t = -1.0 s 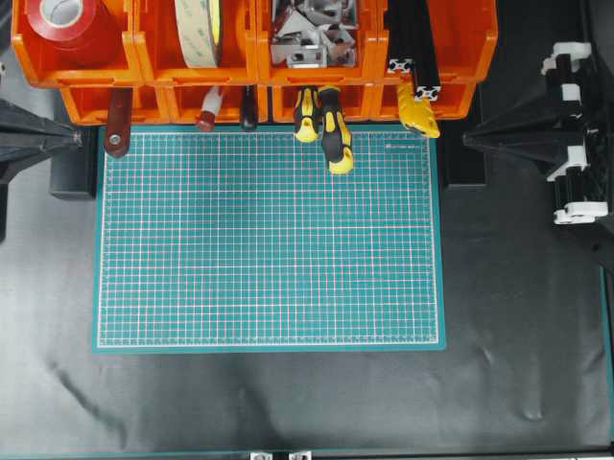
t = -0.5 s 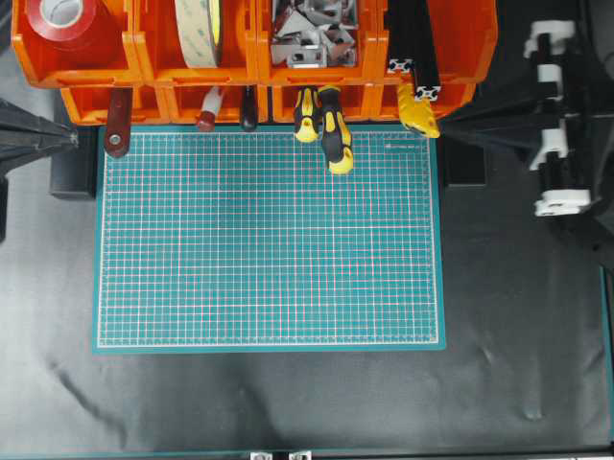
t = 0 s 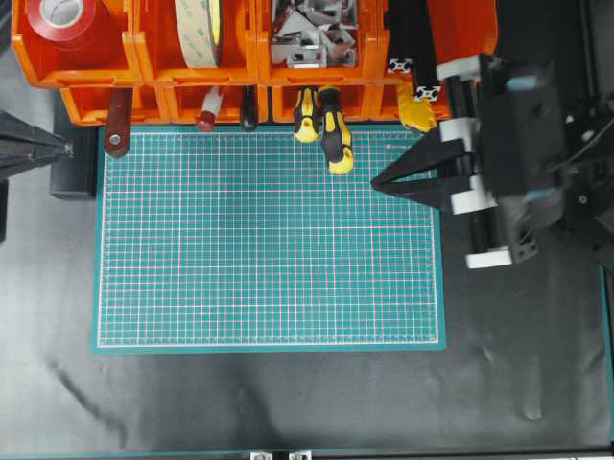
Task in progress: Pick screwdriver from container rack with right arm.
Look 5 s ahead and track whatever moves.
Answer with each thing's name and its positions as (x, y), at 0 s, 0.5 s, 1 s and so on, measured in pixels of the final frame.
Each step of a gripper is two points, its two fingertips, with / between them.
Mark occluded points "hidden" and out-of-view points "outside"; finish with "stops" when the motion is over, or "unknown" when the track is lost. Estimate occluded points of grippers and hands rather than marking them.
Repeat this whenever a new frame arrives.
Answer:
large yellow and black screwdriver: (331, 100) (331, 100) (331, 100) (331, 100) (331, 99) (332, 99) (346, 96) (367, 144) (354, 194) (318, 220) (282, 246)
robot's left gripper: (75, 143)/(74, 151) (72, 146)/(71, 154) (83, 152)/(82, 160) (84, 152)/(83, 161) (85, 152)/(84, 161) (87, 154)/(86, 162) (87, 154)/(86, 162) (84, 152)/(83, 161) (72, 149)/(70, 157) (56, 158)/(54, 167) (51, 165)/(49, 174)
robot's right gripper: (380, 188)/(378, 176) (371, 163)/(370, 152) (373, 183)/(374, 175) (364, 209)/(358, 157) (344, 180)/(334, 130) (339, 162)/(334, 129) (346, 150)/(346, 121) (374, 206)/(373, 181) (384, 330)/(379, 315) (361, 367)/(345, 357) (312, 307)/(293, 292)

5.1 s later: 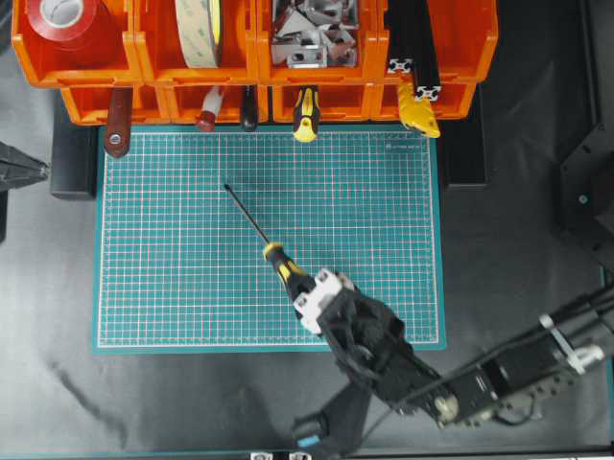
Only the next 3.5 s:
large yellow and black screwdriver: (274, 252) (277, 257) (279, 262) (258, 285) (238, 293) (251, 287) stops
robot's left gripper: (51, 166)/(49, 175) (57, 170)/(54, 179) (62, 175)/(60, 183) (54, 174)/(52, 182) (51, 174)/(49, 182) (54, 177)/(52, 185) stops
robot's right gripper: (306, 296)/(287, 280) (303, 295)/(283, 278) (310, 306)/(287, 287) (331, 333)/(296, 293) (331, 306)/(323, 244) (355, 255)/(372, 175) (471, 176)/(484, 96) (523, 167)/(524, 94)

